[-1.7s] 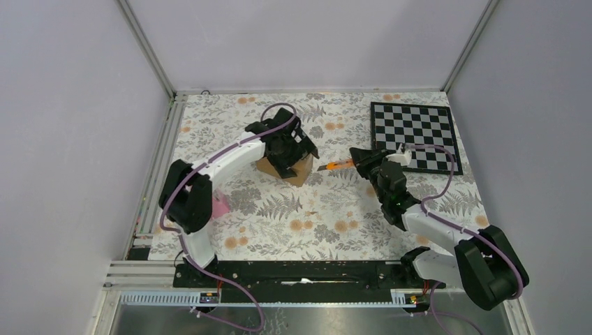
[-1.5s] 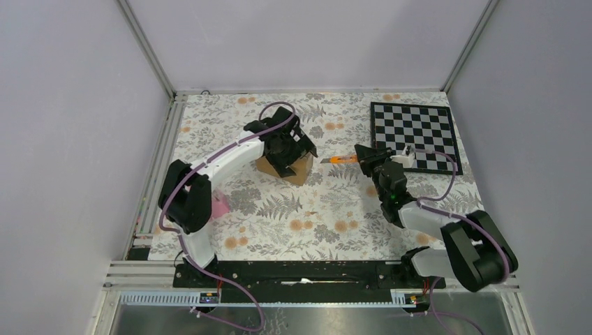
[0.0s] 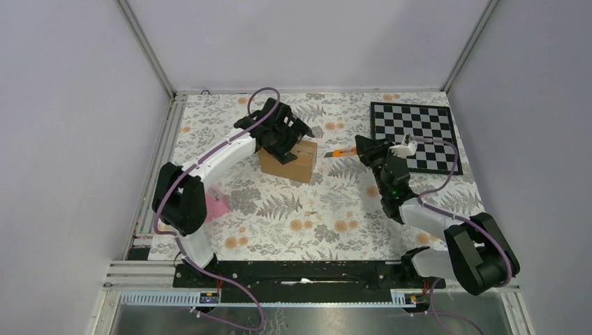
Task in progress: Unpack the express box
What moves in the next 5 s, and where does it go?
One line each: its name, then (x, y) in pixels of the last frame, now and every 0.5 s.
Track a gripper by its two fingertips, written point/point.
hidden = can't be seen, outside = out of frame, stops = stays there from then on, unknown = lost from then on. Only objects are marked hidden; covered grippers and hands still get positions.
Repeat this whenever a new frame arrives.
orange utility knife: (344, 152) (333, 145) (321, 138) (314, 141) (310, 148) (308, 150) (308, 151) (308, 149) (308, 148) (308, 147) (322, 143)
robot's left gripper: (295, 157)/(312, 135) (297, 155)/(311, 132) (295, 152)/(304, 129) (288, 150)/(297, 127) (282, 154)/(292, 131) (281, 160)/(291, 137) (282, 158)/(293, 136) (284, 157)/(296, 135) (286, 157)/(297, 135) (290, 154)/(293, 148) (291, 152)/(292, 151)
robot's right gripper: (358, 135)/(360, 137) (340, 120)/(343, 120) (324, 113)/(327, 112) (315, 125)/(318, 124) (311, 130)/(314, 129) (308, 132)/(311, 131) (307, 132)/(311, 131) (307, 132)/(310, 130) (305, 131)/(308, 130) (307, 129)/(310, 128) (327, 123)/(330, 123)

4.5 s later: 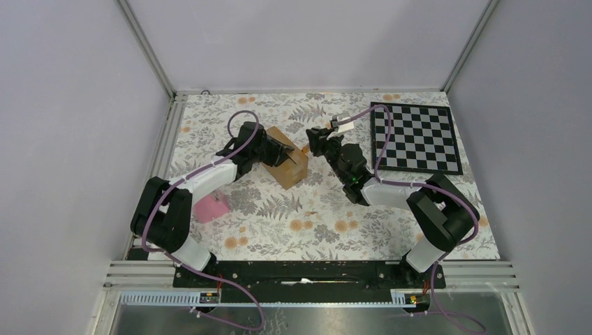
orange utility knife: (308, 147) (324, 143) (342, 158) (336, 159) (332, 160) stops
robot's right gripper: (307, 129)/(310, 128) (330, 122)/(333, 122) (357, 141)/(359, 143) (350, 146)/(351, 148) (349, 148)/(350, 151) (349, 151)/(349, 153) stops

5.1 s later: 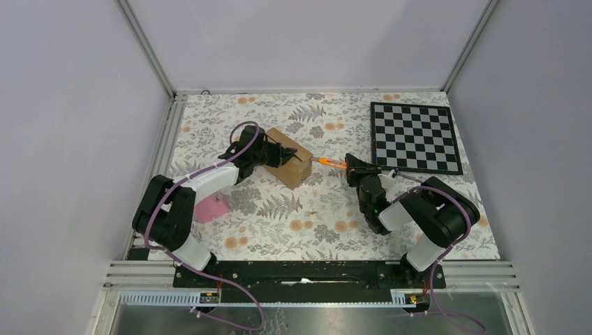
brown cardboard box: (287, 158) (287, 158) (288, 160) (290, 165) (291, 168) (294, 170) (295, 171) (299, 171) (305, 169) (308, 162) (310, 162)
orange utility knife: (332, 163) (332, 161) (334, 163) (338, 170) (339, 176) (339, 178) (340, 177) (347, 175) (354, 171) stops
robot's left gripper: (295, 152)/(295, 150) (296, 152)/(296, 150) (297, 153)/(297, 152) (299, 161)/(300, 160) (299, 164)/(299, 163) (302, 166)/(302, 165) (304, 168)/(304, 166) (307, 168)/(307, 166) (311, 164)/(311, 162) (316, 157)/(316, 155) (318, 157)/(318, 155)
robot's right gripper: (348, 153)/(348, 155) (348, 151)/(348, 153) (351, 154)/(350, 156) (356, 160)/(356, 162) (355, 165)/(355, 168) (355, 167)/(354, 169) (355, 166)/(355, 168) (363, 166)/(363, 168) (374, 162)/(374, 164) stops

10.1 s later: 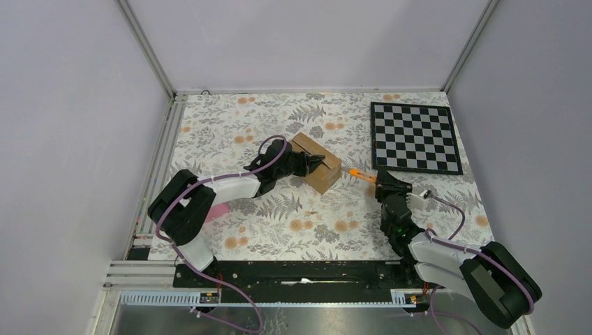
brown cardboard box: (316, 163) (316, 163) (316, 163) (316, 163) (316, 163) (311, 167) (297, 174) (288, 177) (283, 178) (276, 179) (267, 180)
orange utility knife: (362, 175) (360, 174) (359, 173) (359, 173) (359, 172) (357, 173) (347, 176) (334, 180) (317, 185) (307, 187) (304, 188)
robot's left gripper: (323, 158)/(323, 157) (323, 158)/(323, 156) (324, 157)/(324, 156) (324, 157)/(324, 156) (324, 158)/(324, 156) (323, 160)/(323, 156) (299, 170)/(313, 149) (281, 175)/(303, 159) (282, 179)/(297, 167) (280, 179)/(301, 163) (269, 173)/(288, 161)
robot's right gripper: (381, 167)/(381, 170) (378, 165)/(378, 167) (377, 164)/(377, 167) (377, 165)/(377, 167) (377, 164)/(377, 166) (378, 162)/(378, 164) (363, 156)/(365, 157) (344, 157)/(346, 157) (317, 160)/(320, 157) (304, 167)/(306, 163) (301, 166)/(303, 163)

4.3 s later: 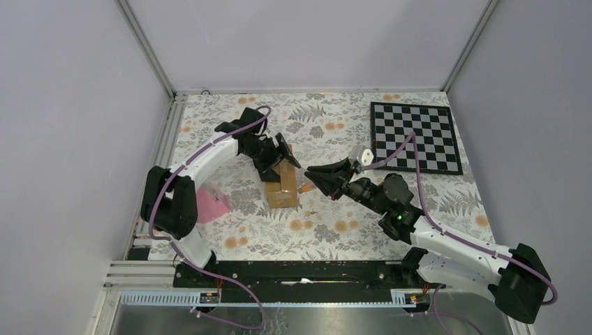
brown cardboard box: (280, 179) (272, 180) (263, 180) (257, 183) stops
orange utility knife: (308, 187) (305, 187) (302, 188) (307, 177) (311, 166) (313, 165) (316, 161) (321, 158) (327, 157) (330, 163) (331, 168)
robot's left gripper: (283, 181)/(299, 167) (270, 167)/(293, 154) (260, 174)/(278, 163) (271, 164)/(287, 157) (297, 162)/(305, 164) (314, 171)/(314, 172) (317, 169)/(318, 171) (319, 163)/(322, 166) (317, 158)/(319, 160) (323, 165)/(324, 167) (322, 166)/(323, 168)
robot's right gripper: (305, 171)/(307, 167) (305, 163)/(308, 159) (303, 163)/(305, 161) (303, 161)/(305, 160) (306, 140)/(307, 139) (304, 138)/(305, 138) (309, 134)/(316, 132) (318, 130)/(327, 134) (324, 137)/(330, 142) (330, 144)/(332, 146) (326, 149)/(328, 151)

